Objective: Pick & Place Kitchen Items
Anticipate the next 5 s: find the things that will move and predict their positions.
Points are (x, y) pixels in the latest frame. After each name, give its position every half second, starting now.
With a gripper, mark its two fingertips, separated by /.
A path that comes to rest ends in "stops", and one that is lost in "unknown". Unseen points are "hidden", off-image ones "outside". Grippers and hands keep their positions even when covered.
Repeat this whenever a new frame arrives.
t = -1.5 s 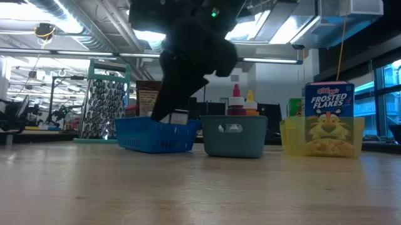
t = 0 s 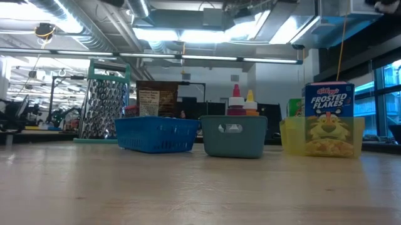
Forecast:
small white shaker with dark lid: (387, 5) (330, 27) (273, 48) (246, 77) (230, 103) (230, 113) (230, 121) (231, 125) (231, 129) (231, 133) (231, 134)
robot's left gripper: (120, 4)/outside (128, 12)/(127, 5) (129, 12)/(127, 5) (124, 9)/(120, 1) (124, 10)/(121, 1) (124, 10)/(121, 1) (124, 10)/(121, 1) (124, 10)/(121, 1) (124, 10)/(121, 1) (125, 8)/outside (123, 9)/outside
robot's right gripper: (390, 0)/(385, 6) (328, 13)/(323, 20) (267, 22)/(264, 26) (234, 71)/(235, 74) (218, 89)/(219, 90) (220, 101)/(221, 101) (221, 110)/(223, 110) (221, 111)/(223, 111) (221, 110)/(223, 110) (225, 62)/(226, 64) (289, 2)/(289, 3)

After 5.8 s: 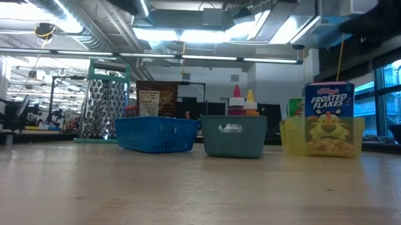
robot's left gripper: (135, 16)/(134, 16) (120, 8)/(120, 8) (93, 22)/(93, 22) (70, 32)/(69, 32) (59, 35)/(58, 35) (75, 41)/(75, 41) (84, 47)/(84, 47) (79, 48)/(78, 48) (82, 49)/(82, 49) stops
robot's right gripper: (341, 26)/(341, 26) (344, 29)/(343, 29) (338, 43)/(338, 43) (336, 43)/(336, 43) (335, 48)/(335, 48) (323, 60)/(323, 60) stops

